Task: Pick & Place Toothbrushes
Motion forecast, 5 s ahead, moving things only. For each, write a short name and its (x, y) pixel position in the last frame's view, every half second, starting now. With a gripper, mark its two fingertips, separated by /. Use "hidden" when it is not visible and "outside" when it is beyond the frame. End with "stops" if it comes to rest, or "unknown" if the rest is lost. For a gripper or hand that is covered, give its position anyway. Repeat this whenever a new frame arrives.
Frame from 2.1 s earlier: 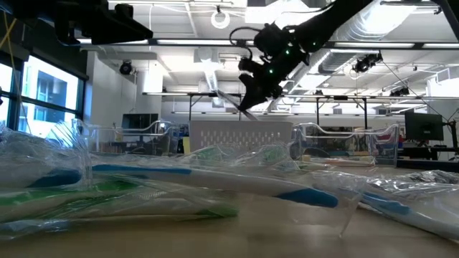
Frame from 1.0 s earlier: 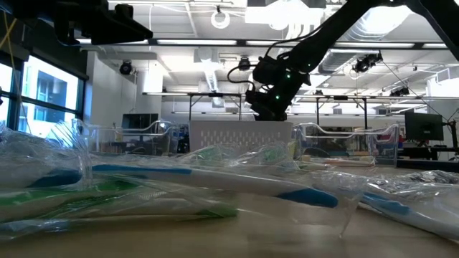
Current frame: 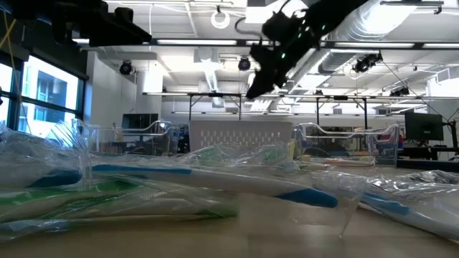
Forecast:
wrapped dark toothbrush: (415, 179) (415, 179) (415, 179) (415, 179) (415, 179) (415, 179) (415, 179) (415, 179) (415, 180) (412, 176) (382, 147)
robot's right gripper: (250, 95)/(251, 96) (318, 76)/(318, 77) (367, 94)/(367, 94) (385, 111)/(385, 111) (390, 105)/(382, 110) (395, 111)/(376, 117) (431, 164)/(405, 164) (445, 196)/(415, 189) (440, 195)/(417, 190) (431, 193)/(428, 193) (441, 169)/(439, 169)

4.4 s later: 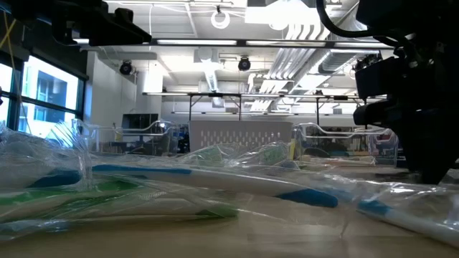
wrapped dark toothbrush: (417, 182) (388, 152) (359, 123) (309, 72) (281, 46) (267, 48) (250, 53) (233, 59) (230, 79) (234, 108) hidden
robot's right gripper: (432, 193)/(426, 192) (441, 177)/(439, 177) (407, 143)/(406, 143) (320, 84)/(320, 84) (300, 67)/(300, 67) (280, 66)/(281, 66) (266, 67)/(266, 67) (252, 77)/(252, 77) (239, 84)/(239, 84) (249, 117)/(249, 117) (259, 137)/(259, 137)

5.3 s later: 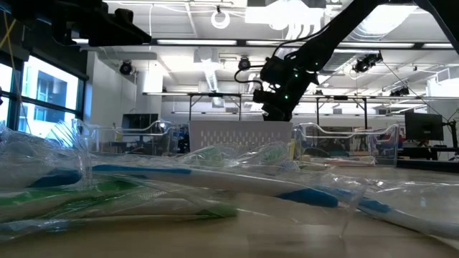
robot's left gripper: (151, 40)/(143, 41) (151, 40)/(143, 41) (151, 40)/(143, 41) (151, 40)/(143, 41) (151, 41)/(143, 42) (146, 44)/(137, 43) (136, 61)/(128, 53) (151, 58)/(142, 54) (172, 82)/(160, 84) (169, 95)/(153, 99) (164, 128)/(148, 133)
robot's right gripper: (262, 139)/(263, 139) (262, 139)/(263, 139) (255, 111)/(257, 110) (256, 54)/(257, 56) (271, 62)/(271, 62) (274, 76)/(274, 76) (278, 70)/(278, 70) (278, 72)/(278, 72) (284, 79)/(284, 79) (287, 83)/(287, 83) (287, 82)/(287, 82)

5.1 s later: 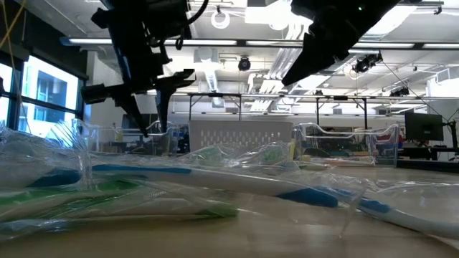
wrapped pale pink toothbrush: hidden hidden hidden hidden hidden hidden (146, 138) (164, 107) (211, 60) (237, 33) (247, 19)
robot's left gripper: (164, 132)/(148, 137) (166, 151)/(150, 154) (164, 157)/(148, 161) (160, 170)/(144, 172) (149, 169)/(146, 169) (135, 163)/(134, 163) (139, 143)/(137, 143) (153, 112)/(151, 112) (217, 65)/(216, 64) (230, 57)/(229, 57) (245, 32)/(245, 32)
robot's right gripper: (287, 82)/(287, 82) (287, 82)/(287, 82) (286, 81)/(286, 81) (285, 80)/(285, 80) (285, 80)/(285, 80) (286, 81)/(286, 81) (285, 80)/(285, 80) (285, 74)/(285, 74) (325, 96)/(325, 96) (305, 109)/(305, 109) (285, 130)/(285, 130)

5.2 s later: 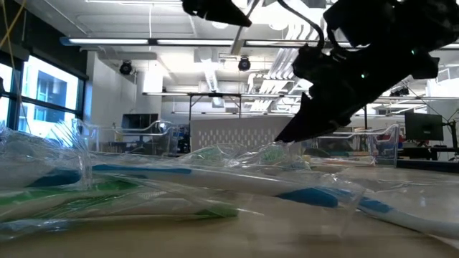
wrapped pale pink toothbrush: (250, 13) (251, 10) (253, 7) (254, 6) (253, 14) (261, 26) (268, 28) (277, 31) (281, 33) stops
robot's left gripper: (250, 25)/(249, 25) (253, 19)/(252, 20) (255, 15)/(255, 15) (254, 17)/(254, 17) (255, 26)/(255, 26) (261, 41)/(262, 41) (263, 41)/(264, 40) (275, 37)/(275, 36) (282, 43)/(282, 42) stops
robot's right gripper: (280, 140)/(280, 140) (286, 136)/(286, 136) (290, 111)/(290, 111) (303, 65)/(303, 65) (305, 55)/(305, 55) (293, 42)/(293, 42) (287, 19)/(287, 22) (283, 15)/(283, 21) (283, 16)/(283, 20) (283, 18)/(283, 20) (283, 20)/(283, 22)

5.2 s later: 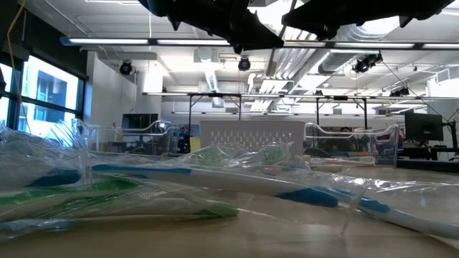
wrapped pale pink toothbrush: (283, 33) (283, 35) (284, 36) (287, 44) (296, 65) (291, 77) (293, 95) (312, 110) (328, 140) (329, 149) (331, 157)
robot's left gripper: (281, 44)/(281, 43) (280, 45)/(282, 41) (280, 46)/(282, 41) (276, 43)/(278, 41) (245, 35)/(247, 35) (210, 24)/(210, 22) (185, 17)/(184, 15) (182, 26)/(181, 24) stops
robot's right gripper: (283, 20)/(283, 22) (284, 23)/(284, 25) (284, 23)/(284, 25) (286, 38)/(286, 39) (293, 59)/(294, 60) (287, 67)/(288, 66) (288, 89)/(289, 89) (316, 109)/(317, 108) (327, 139)/(327, 138) (329, 141)/(330, 138) (324, 119)/(325, 117)

